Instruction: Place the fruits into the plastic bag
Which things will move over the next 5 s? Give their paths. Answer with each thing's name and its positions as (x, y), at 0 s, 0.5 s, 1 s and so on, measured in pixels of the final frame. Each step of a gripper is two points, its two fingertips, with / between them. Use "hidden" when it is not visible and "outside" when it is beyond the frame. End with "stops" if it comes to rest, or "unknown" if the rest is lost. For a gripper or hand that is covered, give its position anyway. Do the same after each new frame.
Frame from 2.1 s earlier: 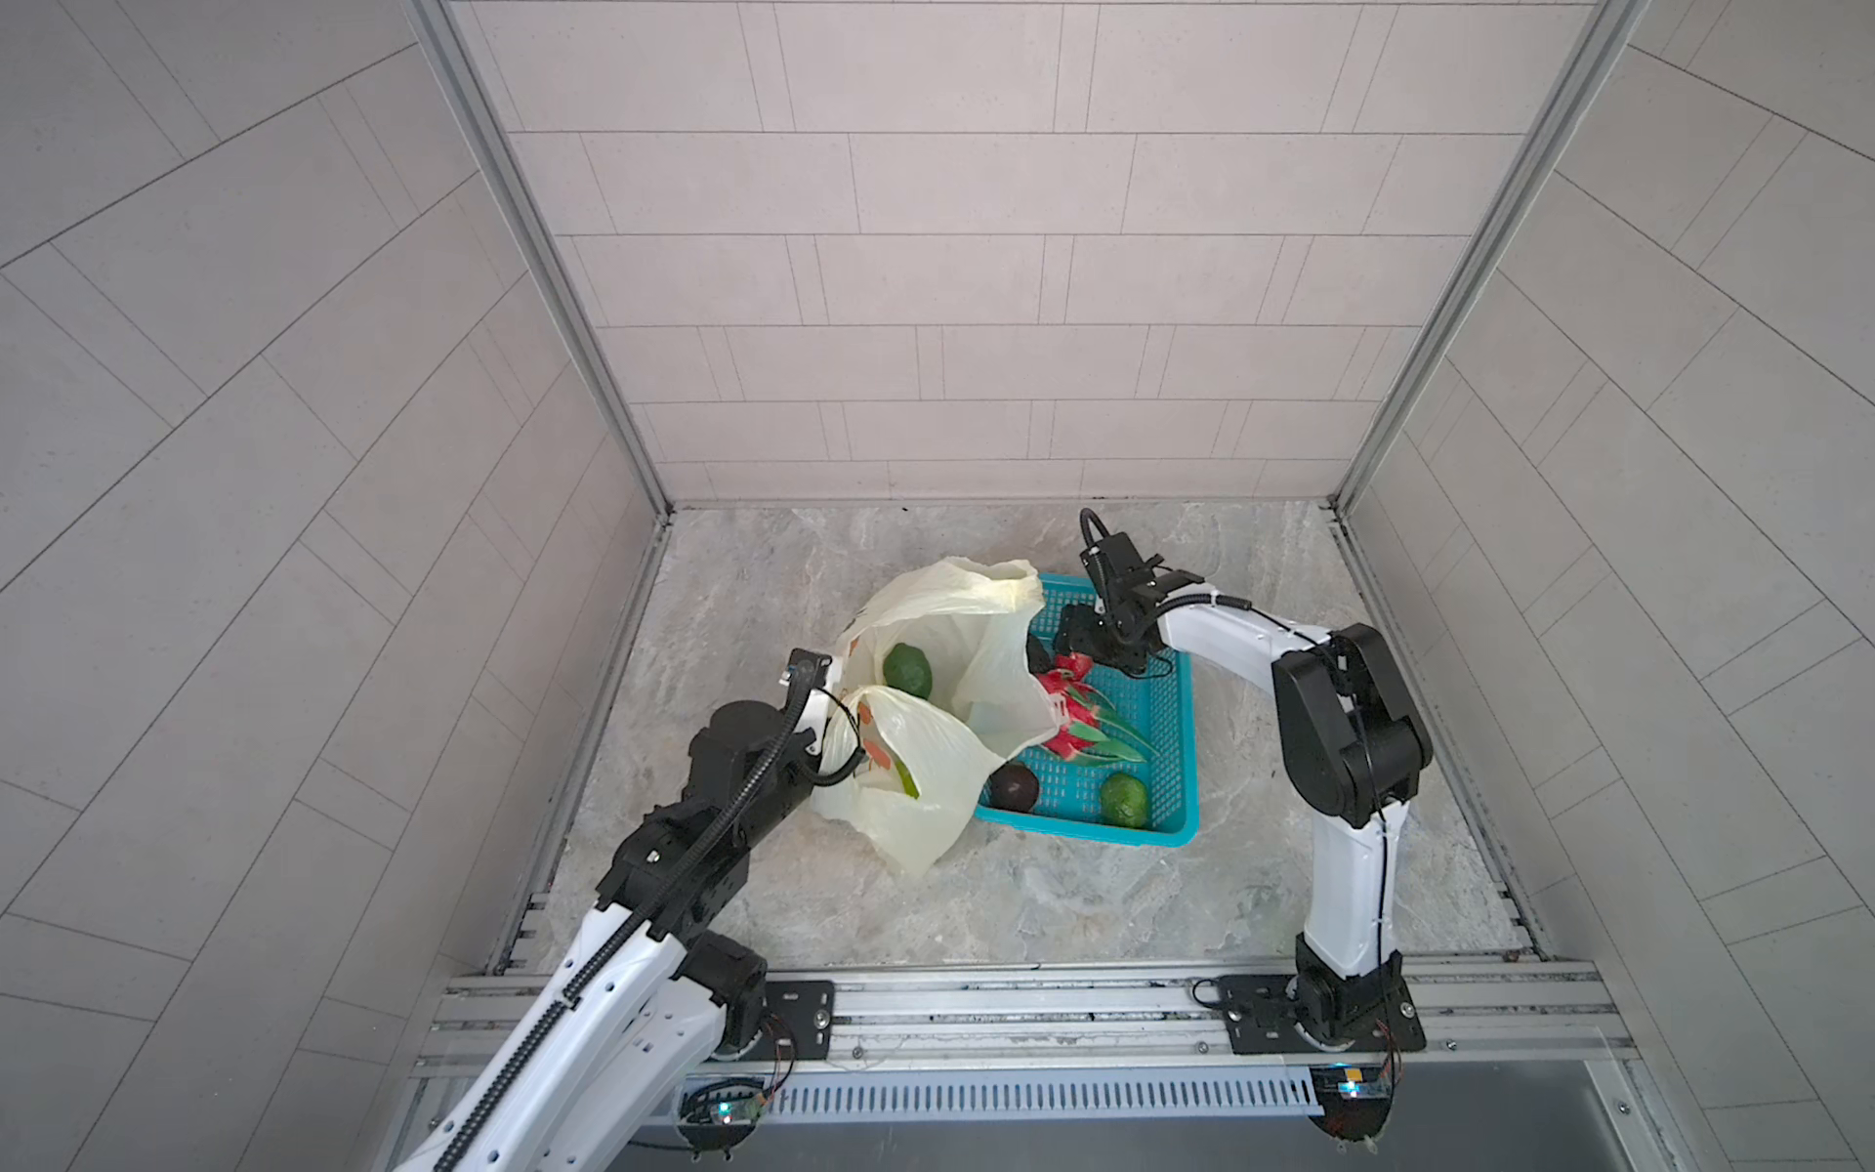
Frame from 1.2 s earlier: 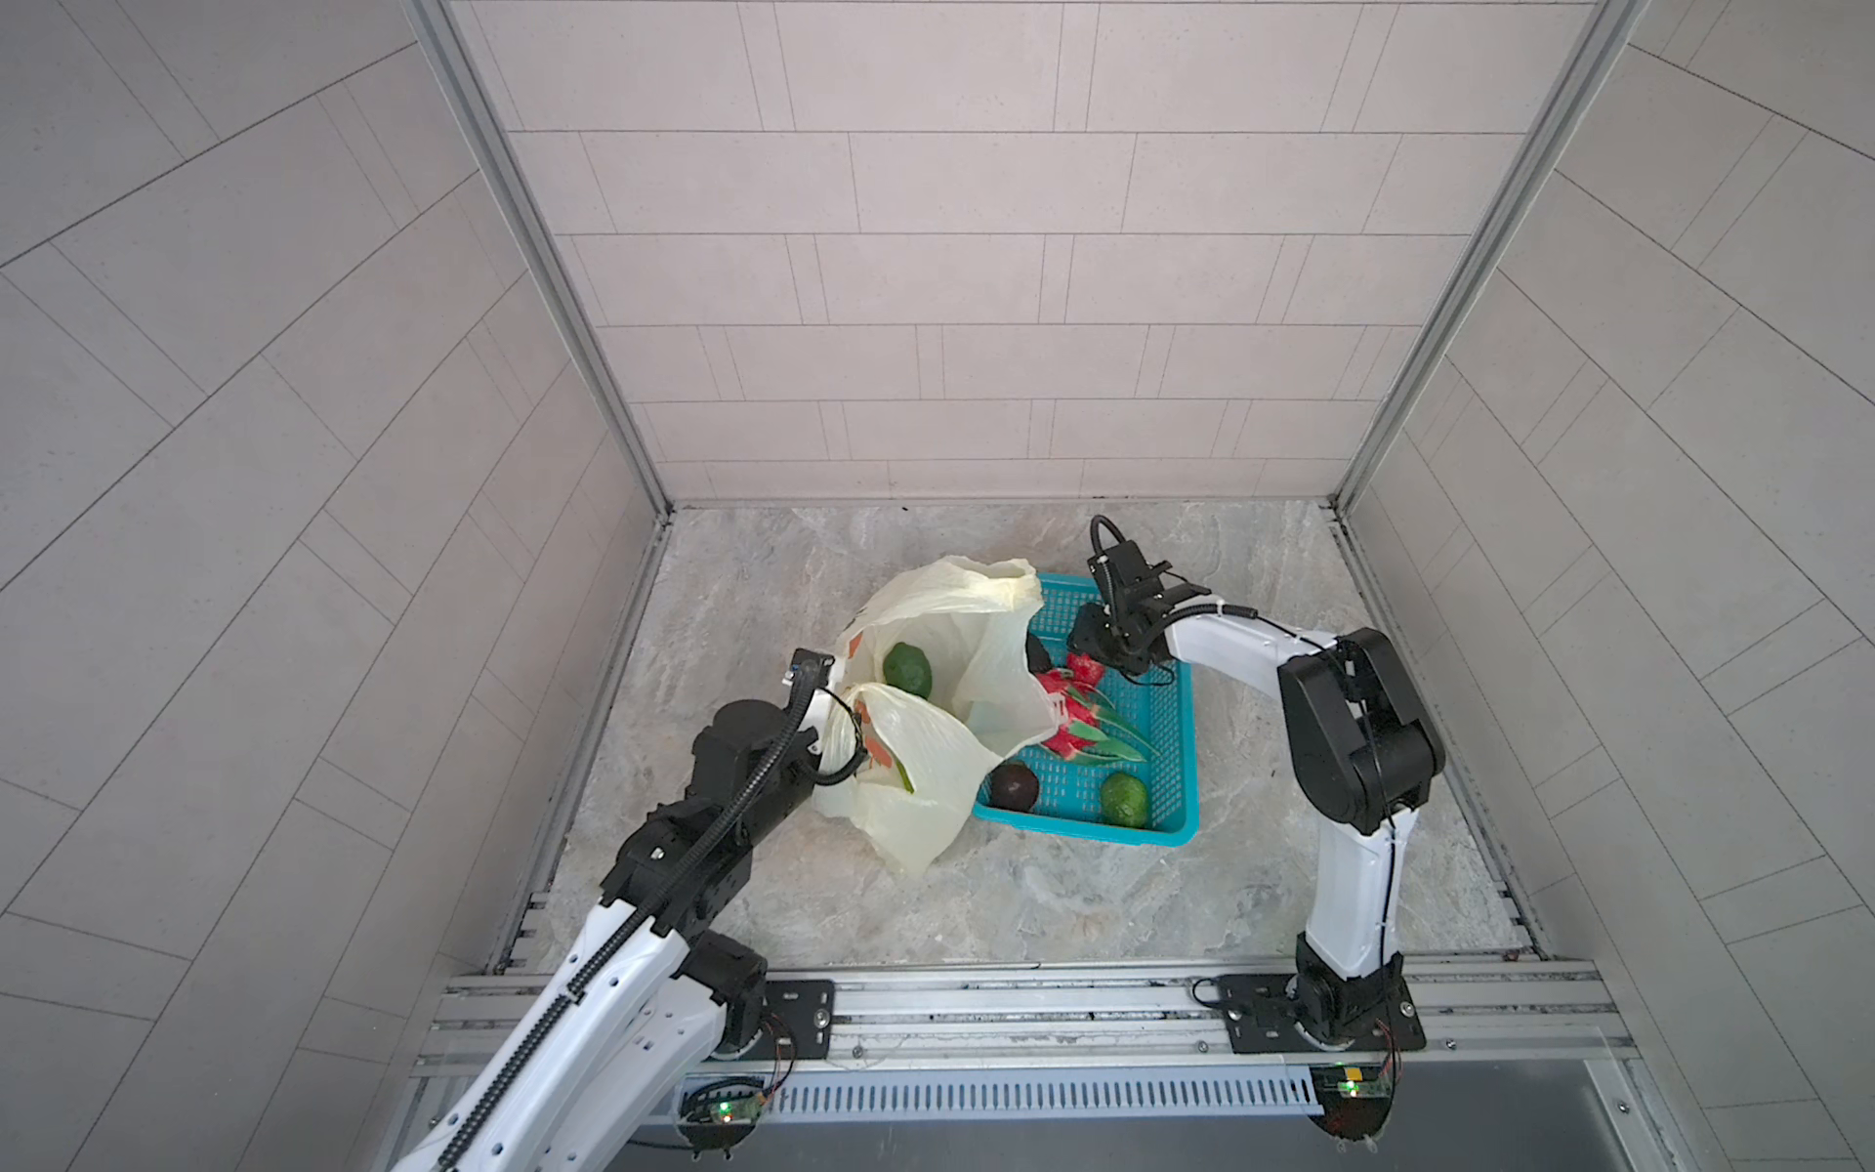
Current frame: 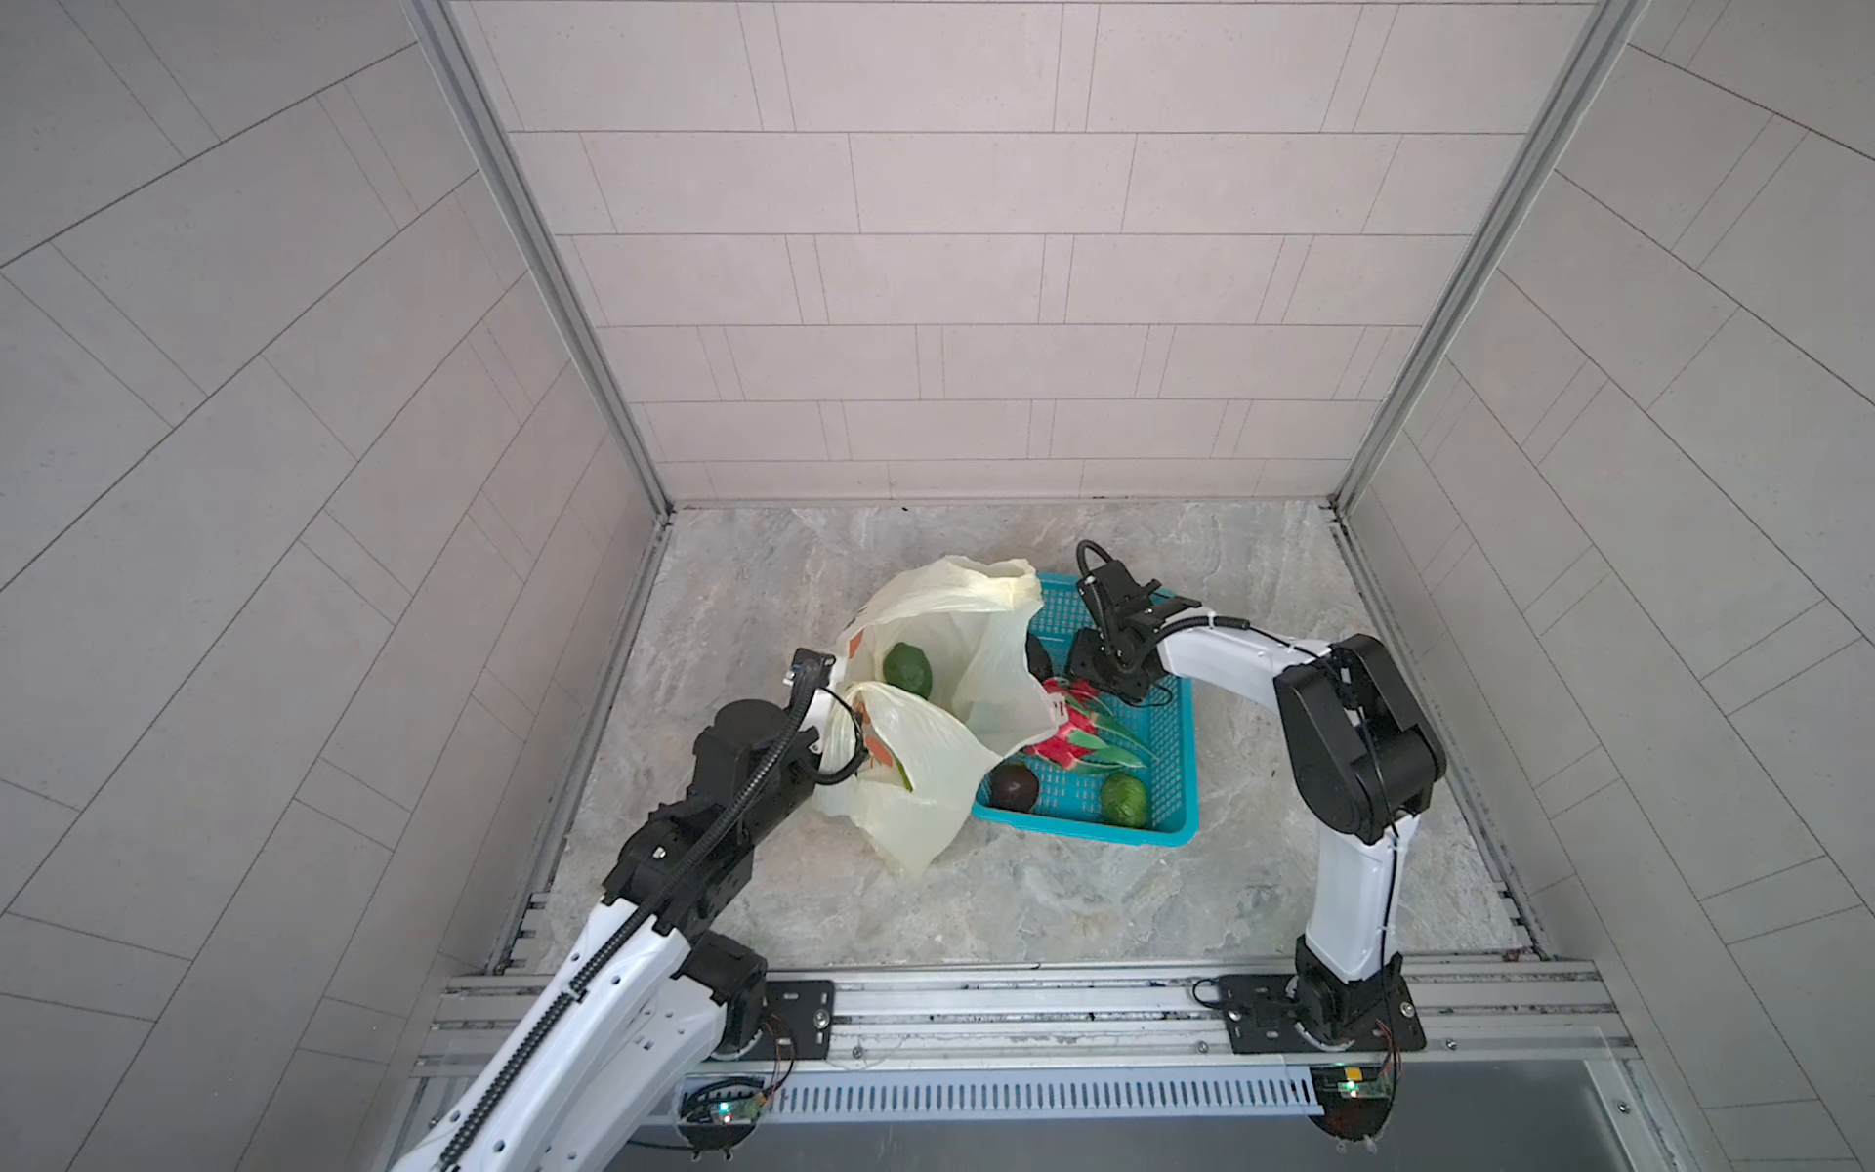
small red peach: (1087, 683) (1099, 677) (1119, 642) (999, 683) hidden hidden hidden hidden hidden hidden hidden
right gripper: (1084, 689)/(1069, 662) (1096, 686)/(1081, 659) (1107, 671)/(1102, 639) (981, 709)/(979, 680) (928, 753)/(915, 724) (926, 782)/(905, 749) (984, 768)/(961, 731) (1079, 767)/(1055, 725) (1120, 782)/(1097, 739) (1118, 805)/(1094, 765) (1119, 814)/(1096, 776)

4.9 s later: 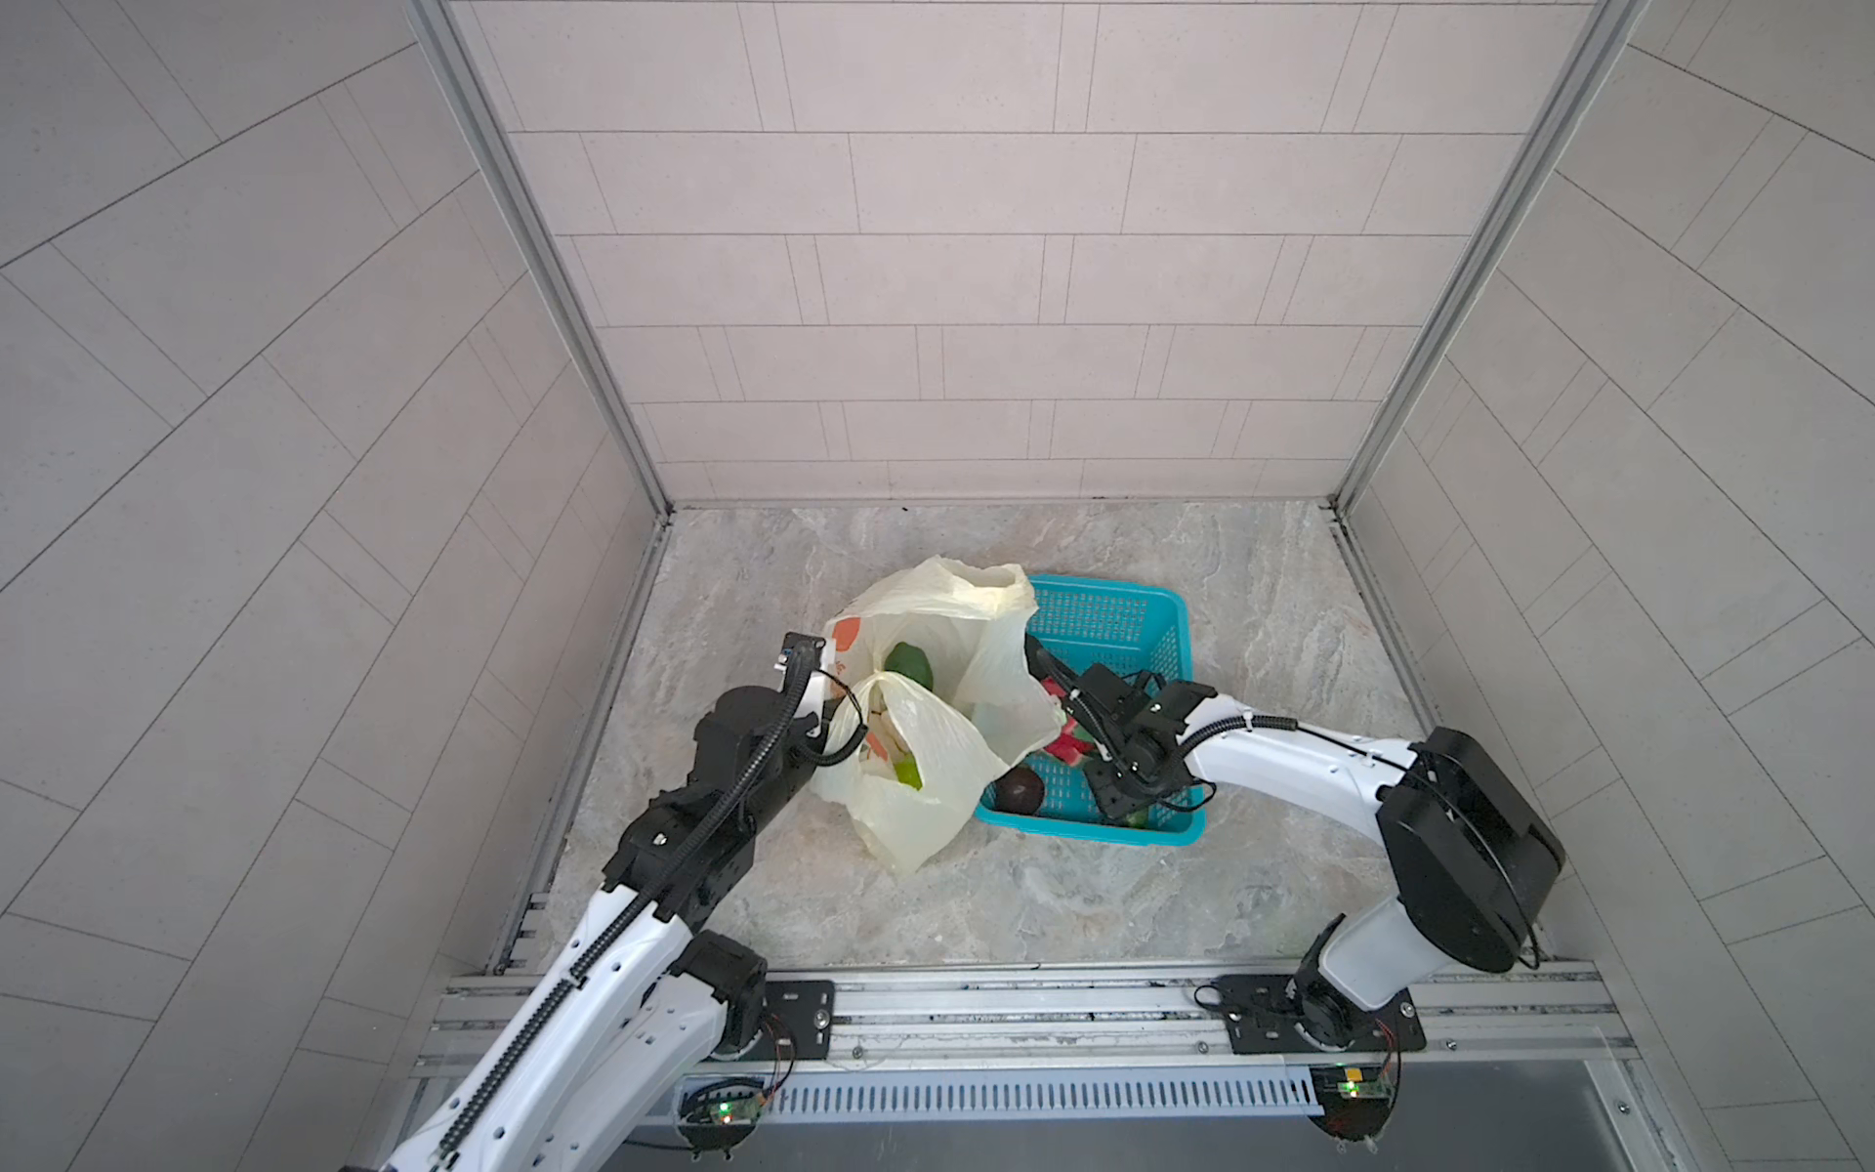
round green fruit: (1122, 800) (1130, 764) (1099, 703) (946, 686) hidden hidden hidden hidden hidden hidden hidden
right gripper: (1116, 820)/(1093, 782) (1129, 789)/(1108, 751) (1090, 738)/(1075, 697) (952, 727)/(934, 689) (928, 781)/(907, 745) (945, 792)/(922, 748) (985, 799)/(959, 740) (1129, 737)/(1122, 673) (1088, 779)/(1069, 736) (1023, 808)/(1004, 775) (1030, 810)/(1010, 776)

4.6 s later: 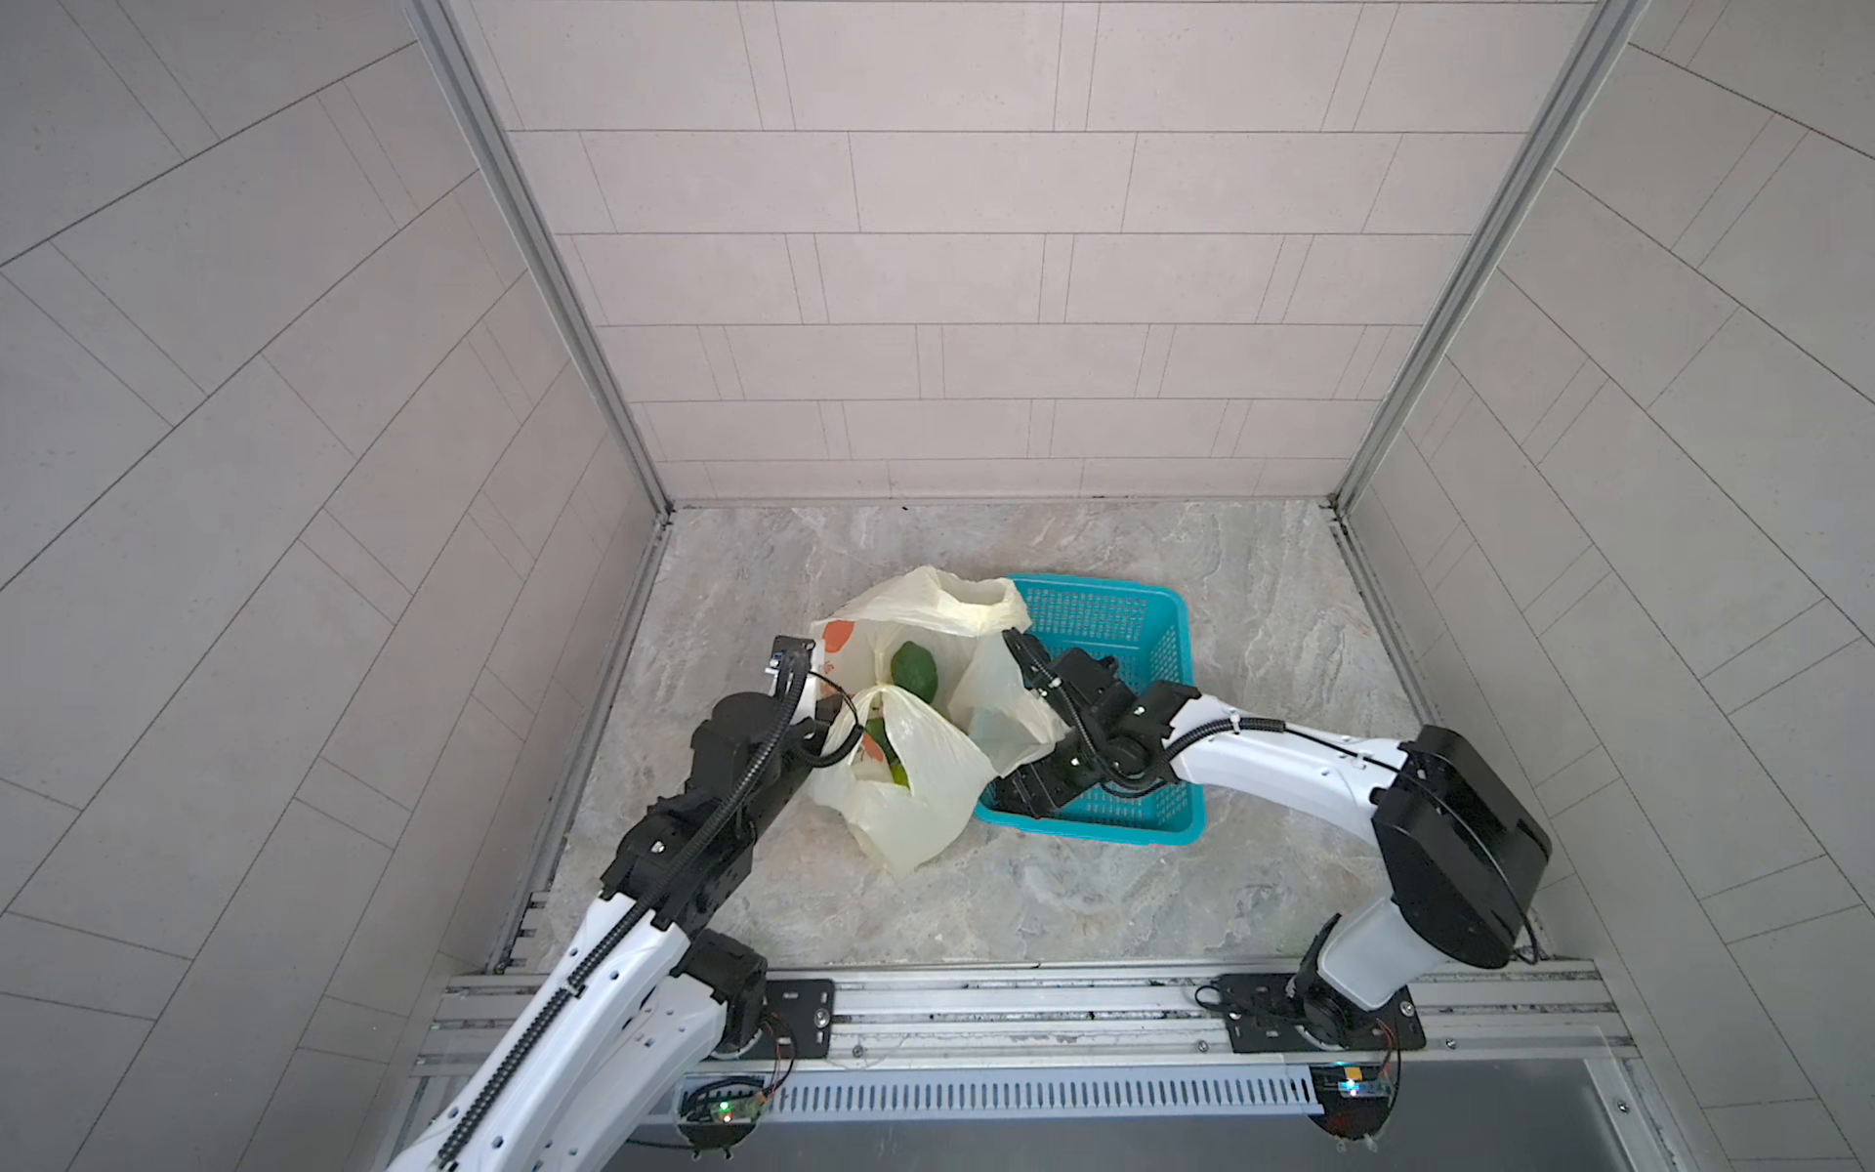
round dark purple fruit: (1017, 791) (1039, 787) (1060, 782) (1075, 757) (1015, 795) (1024, 797) (1045, 786) (1086, 735) (1021, 701) hidden hidden
right gripper: (1011, 812)/(993, 779) (1034, 810)/(1014, 775) (1058, 809)/(1034, 771) (1095, 766)/(1075, 732) (1106, 752)/(1087, 714) (1029, 821)/(1007, 783) (1044, 812)/(1025, 774) (1079, 759)/(1058, 725) (1012, 730)/(989, 699) (931, 754)/(910, 723) (937, 796)/(913, 759)

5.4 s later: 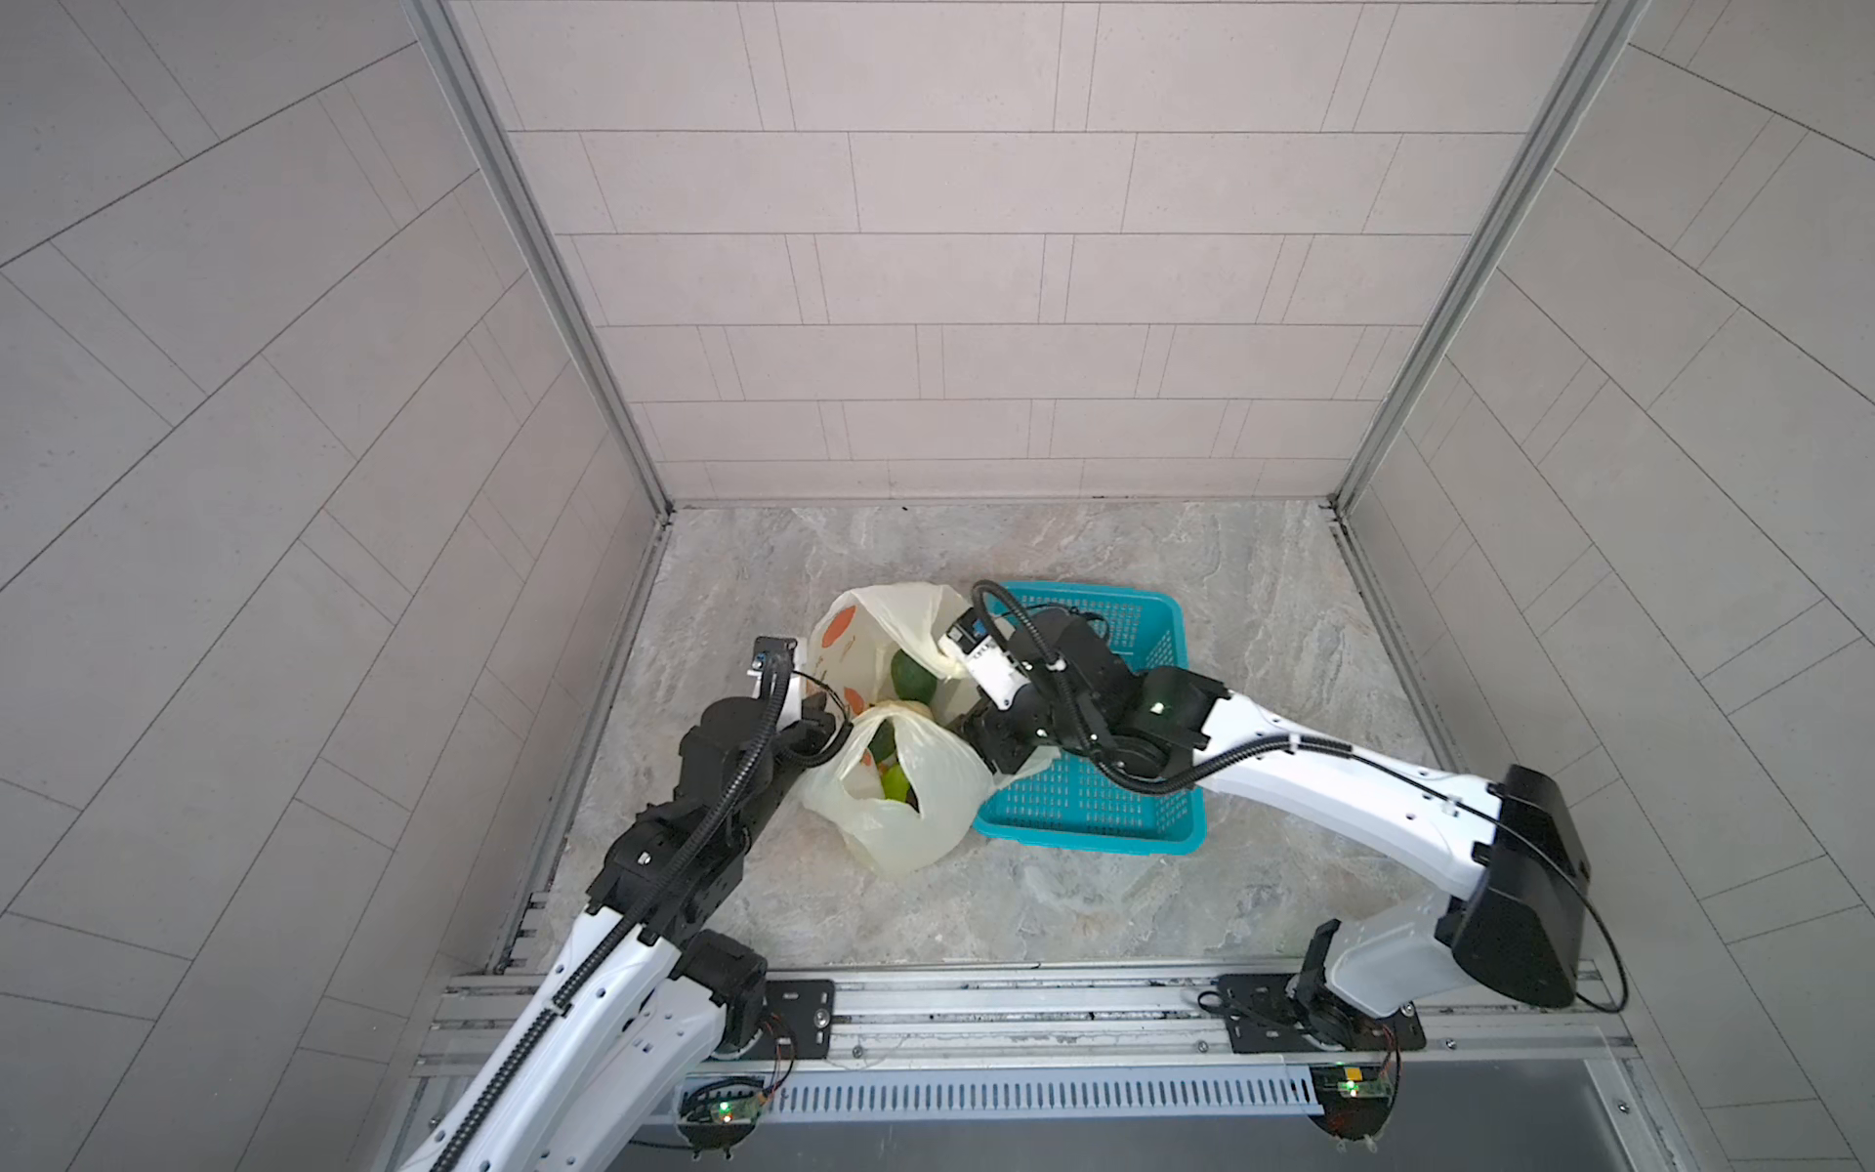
black avocado: hidden hidden (1031, 644) (1037, 636) (1059, 645) (1090, 655) (1081, 684) (1022, 715) (958, 717) (916, 776) (914, 823)
right gripper: (976, 765)/(949, 724) (1042, 709)/(1026, 666) (1059, 667)/(1042, 628) (1040, 656)/(1018, 623) (1058, 668)/(1040, 634) (1083, 673)/(1069, 638) (1070, 695)/(1056, 660) (1010, 728)/(997, 693) (944, 732)/(925, 699) (919, 783)/(899, 751) (985, 707)/(955, 673)

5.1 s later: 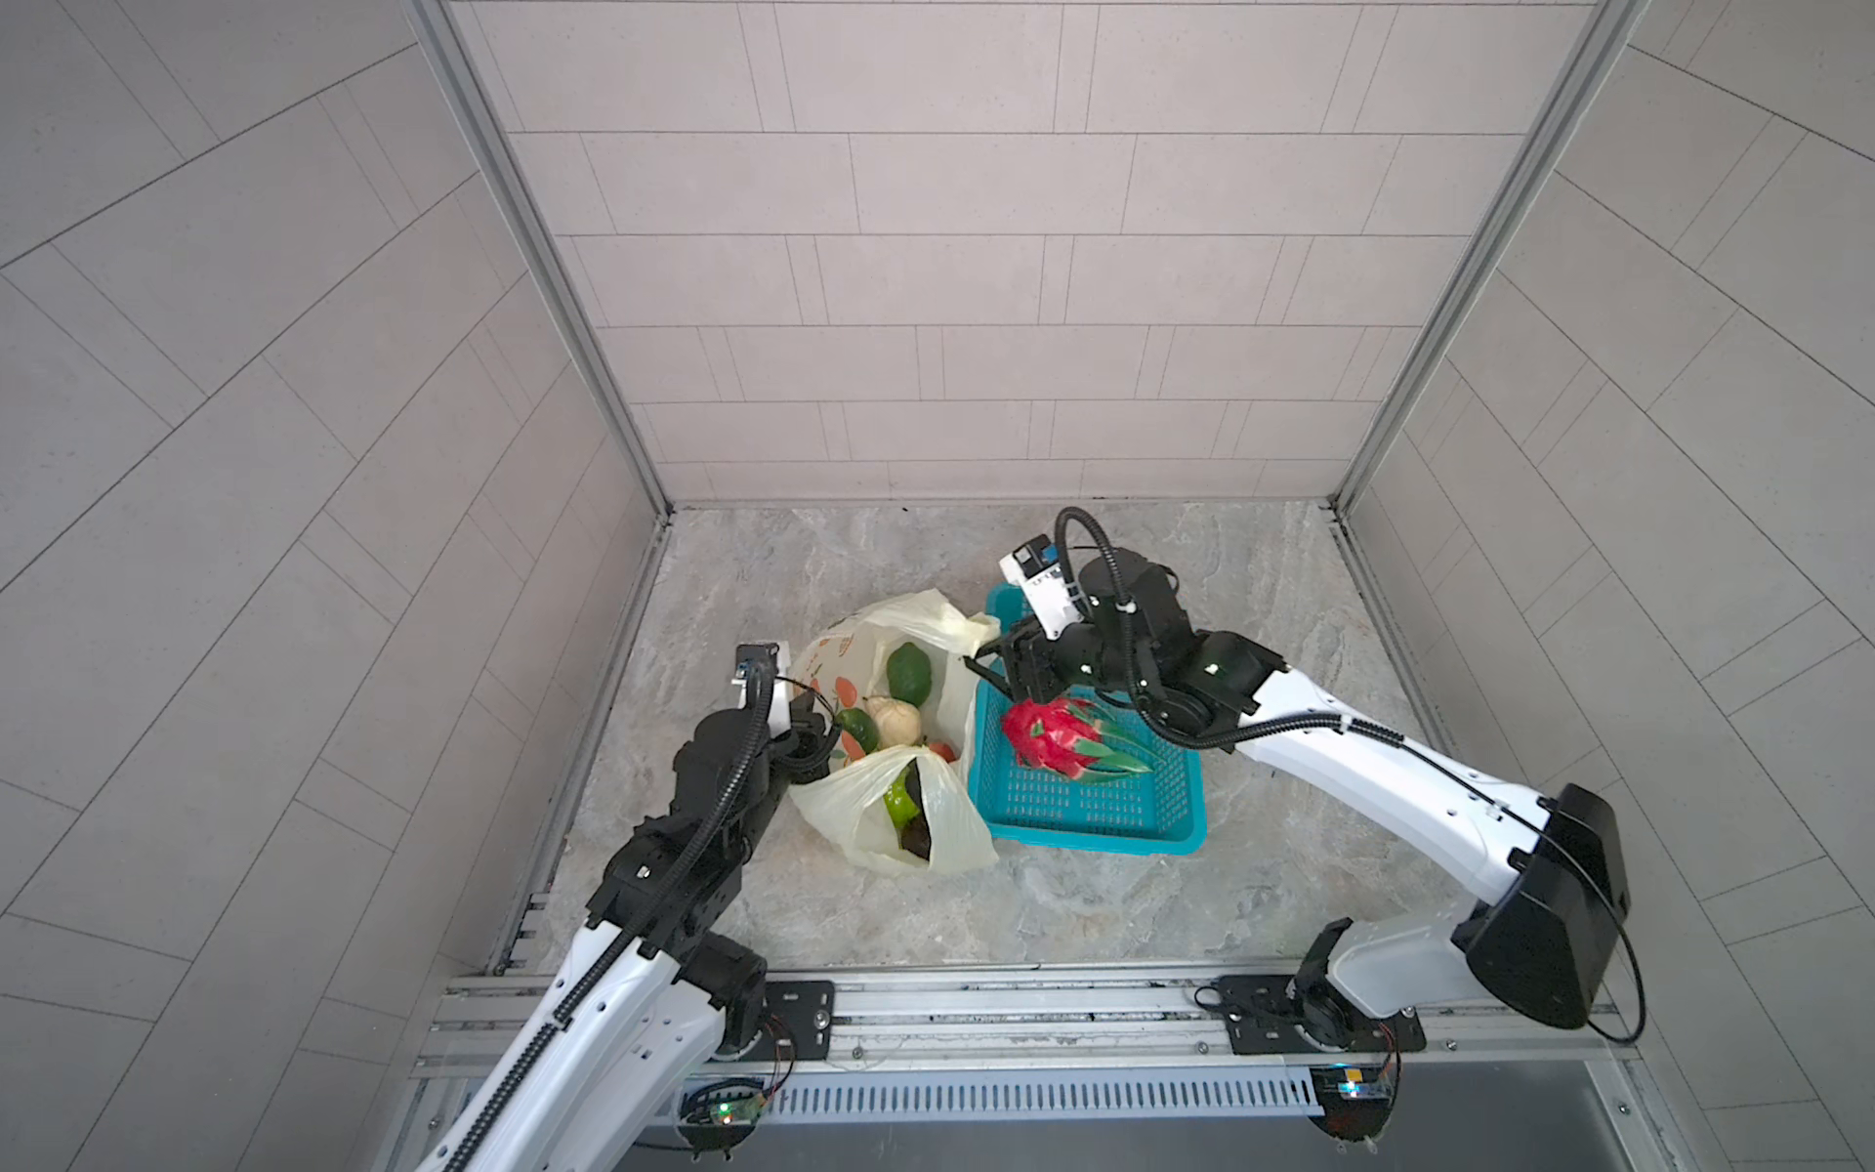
pink dragon fruit: (1063, 738) (1063, 735) (1063, 735) (1063, 735) (1063, 735) (1064, 731) (1070, 720) (1076, 710) (1021, 791) (933, 789) (894, 736)
right gripper: (996, 694)/(964, 659) (1090, 732)/(1058, 686) (1063, 759)/(1043, 709) (1049, 771)/(1022, 714) (1039, 770)/(1012, 710) (1035, 765)/(1015, 702) (1041, 748)/(1029, 693) (1046, 738)/(1048, 695) (992, 831)/(1000, 776) (913, 834)/(922, 777) (871, 774)/(885, 729)

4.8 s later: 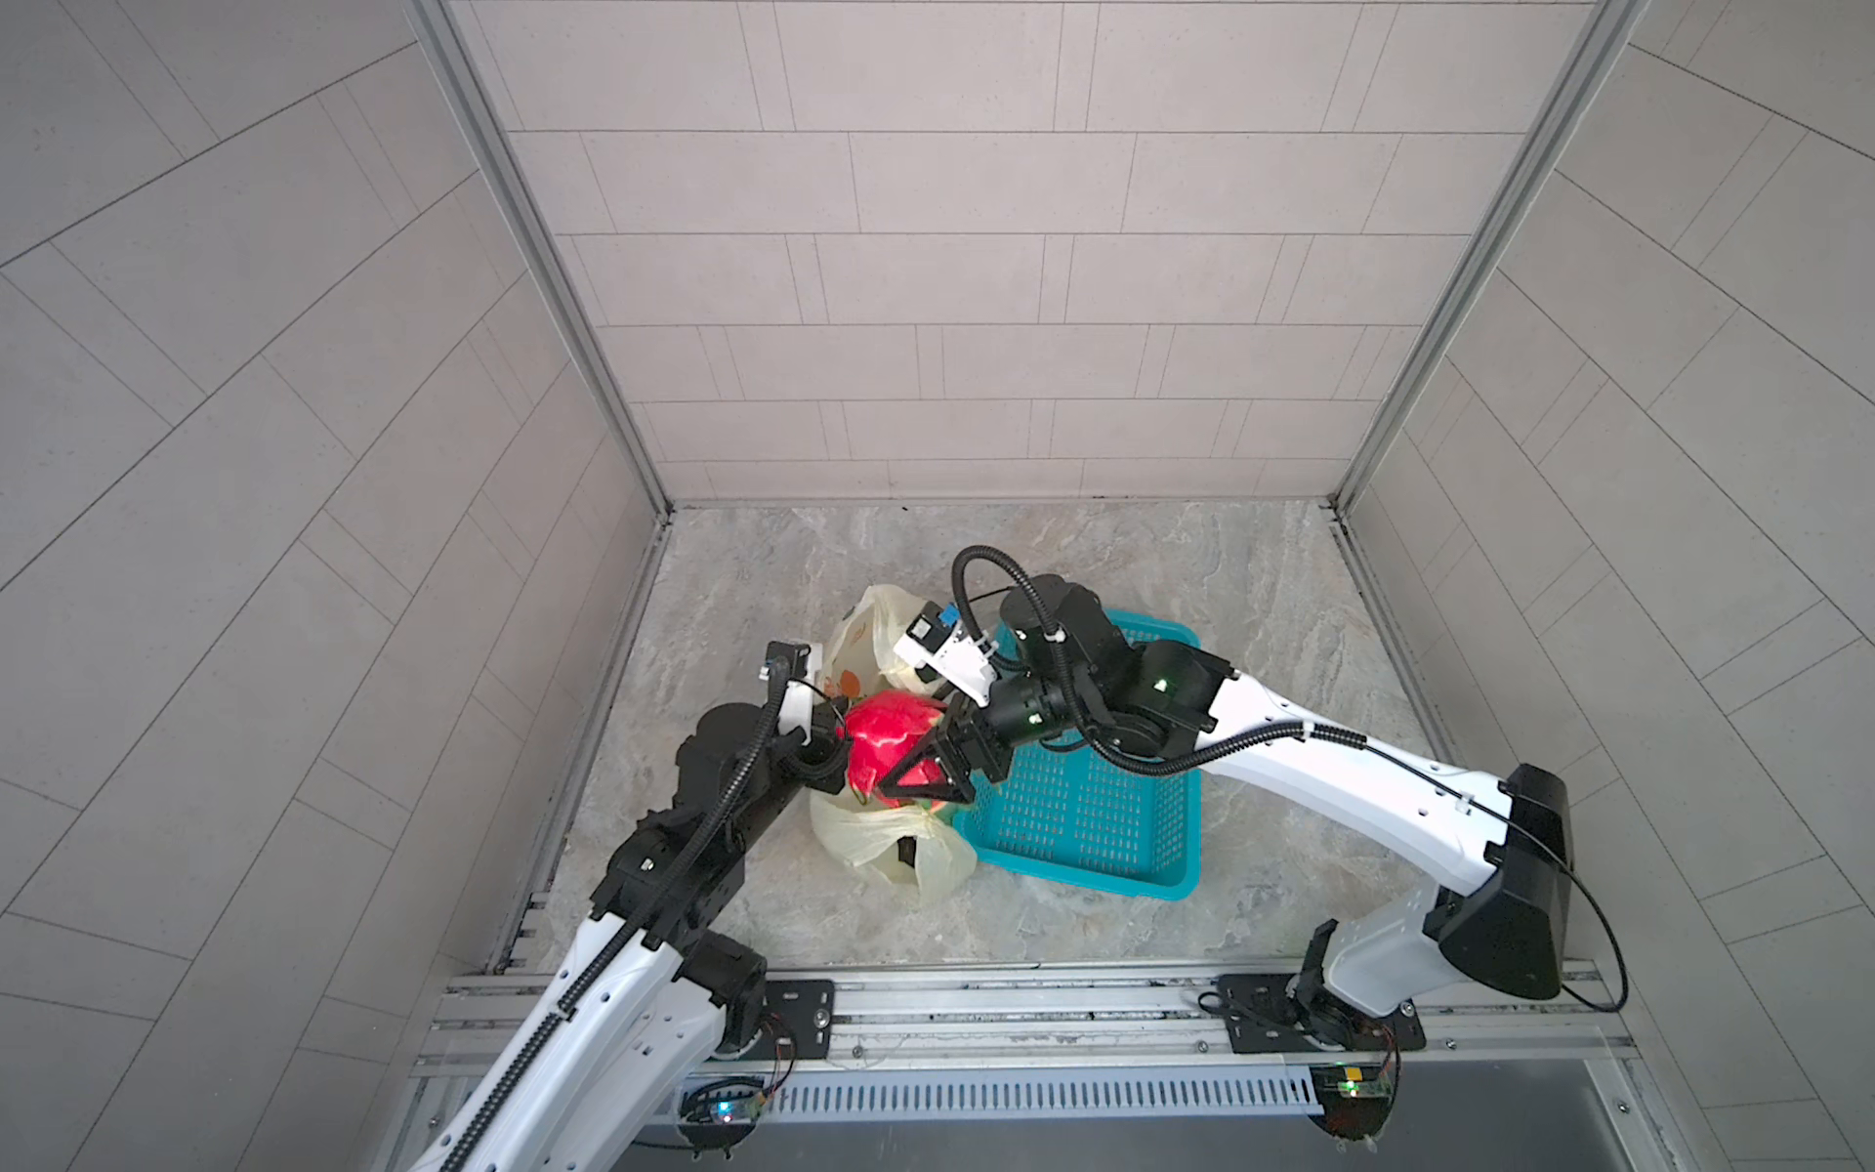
pink dragon fruit: (899, 747) (887, 720) (874, 693) (868, 675) (888, 694) (920, 677) (918, 687) (922, 686) (928, 681) (914, 700) (895, 708)
left gripper: (841, 741)/(847, 747) (839, 739)/(845, 745) (837, 737)/(842, 743) (836, 736)/(842, 742) (844, 741)/(850, 747) (861, 741)/(867, 747) (853, 729)/(859, 735) (844, 713)/(850, 719) (839, 697)/(845, 703) stops
right gripper: (876, 788)/(891, 738) (862, 754)/(877, 714) (849, 719)/(863, 690) (842, 697)/(856, 675) (864, 724)/(876, 694) (894, 706)/(908, 680) (894, 719)/(906, 690) (901, 715)/(912, 689) (907, 706)/(919, 682) (892, 728)/(904, 700) (870, 738)/(874, 703)

